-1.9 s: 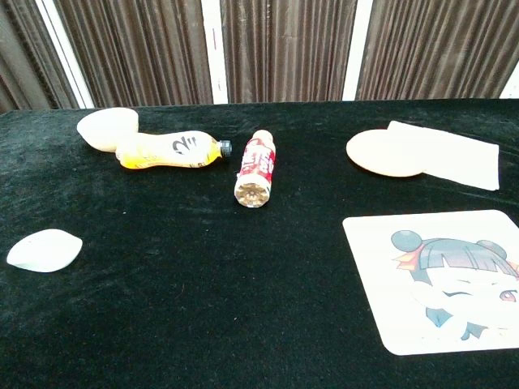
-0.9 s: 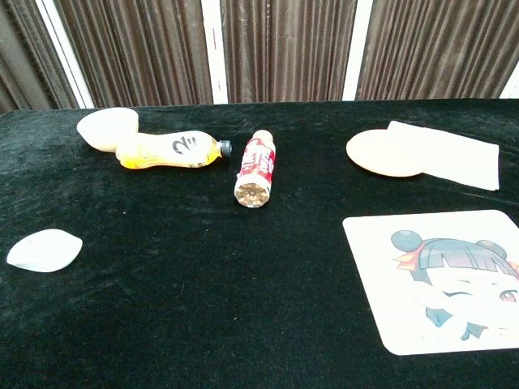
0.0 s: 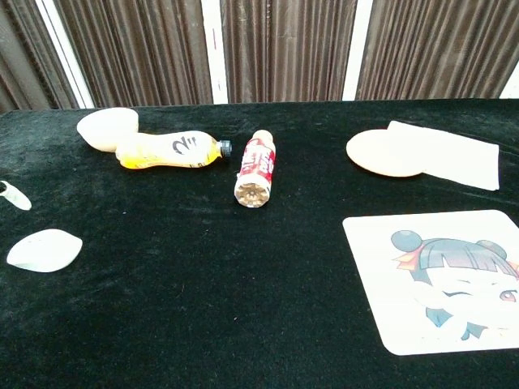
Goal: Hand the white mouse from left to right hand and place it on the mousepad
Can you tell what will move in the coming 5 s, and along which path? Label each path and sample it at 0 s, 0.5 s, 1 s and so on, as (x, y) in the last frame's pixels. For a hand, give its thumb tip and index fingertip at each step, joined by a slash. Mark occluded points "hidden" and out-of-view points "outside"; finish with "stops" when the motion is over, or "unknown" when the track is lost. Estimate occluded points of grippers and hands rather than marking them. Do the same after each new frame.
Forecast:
white computer mouse: (45, 250) (45, 250) (46, 253) (84, 220) (173, 199) (247, 204) (294, 220) (311, 229) (309, 233) stops
left robot hand: (0, 263)/(29, 207) (19, 268)/(54, 220) (32, 271)/(57, 232) (69, 239)/(96, 199) (154, 214)/(188, 178) (226, 216)/(266, 189) (272, 230)/(311, 203) (285, 237)/(356, 169) (238, 216)/(305, 132) outside outside

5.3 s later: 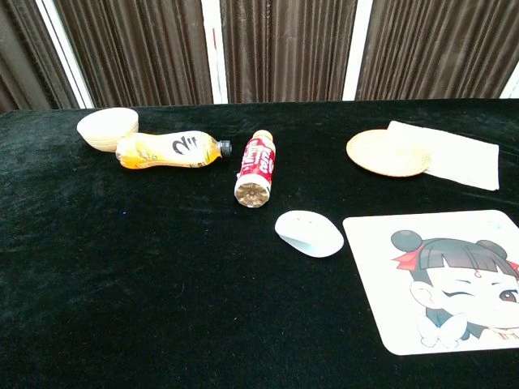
white computer mouse: (309, 233) (309, 233) (309, 233) (309, 233) (312, 232) (320, 228) (332, 220) (344, 210) (362, 201) (408, 188) (461, 192)
right robot hand: outside (391, 254)/(355, 130) (285, 253)/(274, 150) (273, 248)/(269, 160) (280, 246)/(280, 180) (297, 243)/(300, 195) (315, 238)/(318, 196) (333, 228)/(334, 191) (357, 217)/(355, 175) (411, 208)/(407, 158) (465, 214)/(458, 161)

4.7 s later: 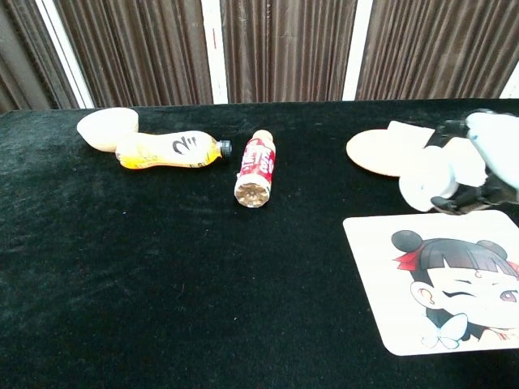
white computer mouse: (428, 179) (483, 200) (477, 231) (448, 262) (430, 274) (430, 274) (423, 267) (418, 256) (422, 245) (428, 239) (428, 238)
right robot hand: (432, 200)/(427, 148) (487, 224)/(479, 169) (481, 254)/(471, 200) (450, 282)/(437, 224) (446, 296)/(428, 231) (447, 302)/(424, 222) (418, 295)/(396, 209) (393, 269)/(378, 188) (389, 241)/(383, 167) (396, 230)/(391, 158) (401, 229)/(395, 153)

